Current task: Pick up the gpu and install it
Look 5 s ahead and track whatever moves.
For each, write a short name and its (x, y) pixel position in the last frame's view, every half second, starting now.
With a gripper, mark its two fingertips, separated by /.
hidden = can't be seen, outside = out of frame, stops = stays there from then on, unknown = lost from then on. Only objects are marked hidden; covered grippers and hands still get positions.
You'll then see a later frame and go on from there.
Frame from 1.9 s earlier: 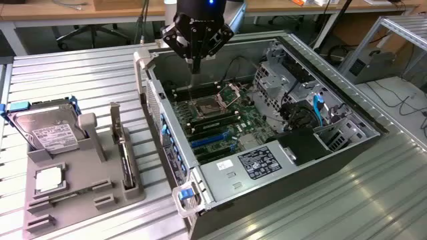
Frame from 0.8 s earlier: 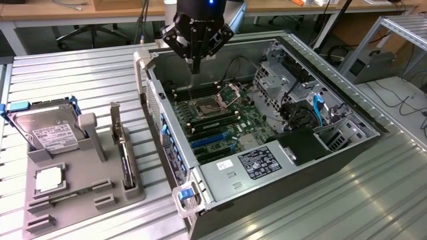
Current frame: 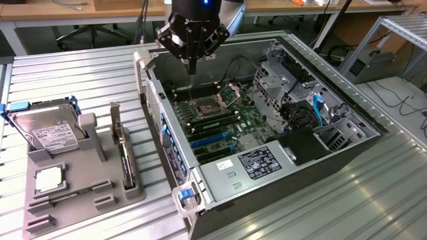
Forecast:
gripper: (190, 71)/(190, 71) (187, 71)/(187, 71) (182, 72)/(182, 72) (179, 72)/(179, 73) (174, 73)/(174, 73) (169, 74)/(168, 74) (161, 76)/(161, 76) (155, 77)/(154, 77) (145, 78)/(145, 78) (138, 80)/(138, 80) (131, 81)/(131, 81)

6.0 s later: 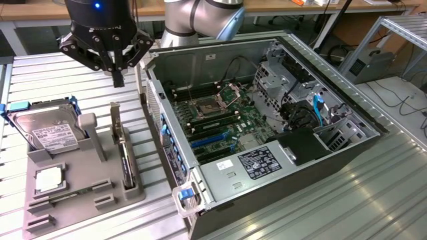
gripper: (119, 83)/(119, 83) (113, 84)/(112, 84) (111, 84)/(110, 84) (111, 85)/(110, 85) (112, 88)/(111, 88) (112, 91)/(112, 91) (113, 94)/(113, 94) (114, 100)/(114, 100) (114, 103)/(114, 103) (114, 108)/(114, 108) (113, 112)/(113, 112)

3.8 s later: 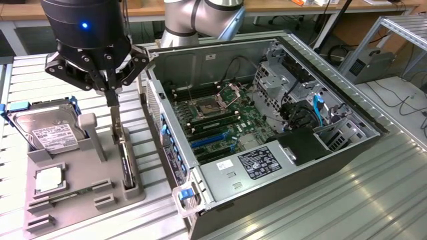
gripper: (114, 102)/(114, 102) (114, 106)/(114, 106) (114, 110)/(113, 110) (113, 113)/(112, 113) (113, 114)/(112, 114) (113, 114)/(112, 114) (113, 113)/(112, 114) (121, 112)/(103, 115) (123, 112)/(101, 115) (124, 115)/(102, 119) (125, 120)/(104, 124)

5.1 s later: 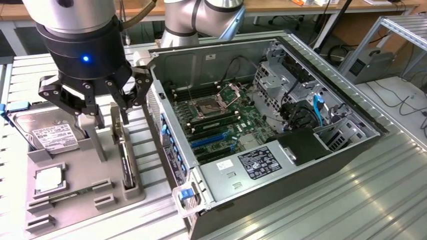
gripper: (125, 120)/(104, 124) (126, 124)/(105, 128) (127, 128)/(107, 132) (128, 131)/(108, 135) (129, 133)/(109, 137) (129, 135)/(110, 139) (130, 138)/(111, 142) (130, 141)/(112, 145) (131, 143)/(112, 147) stops

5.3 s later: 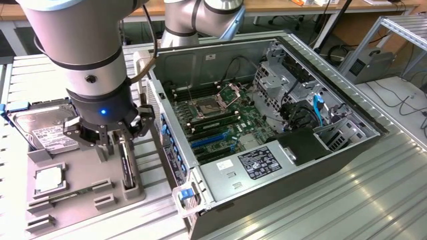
gripper: (132, 146)/(114, 150) (132, 149)/(115, 152) (132, 149)/(115, 153) (133, 150)/(115, 154) (133, 151)/(116, 155) (134, 152)/(116, 156) (134, 153)/(117, 157) stops

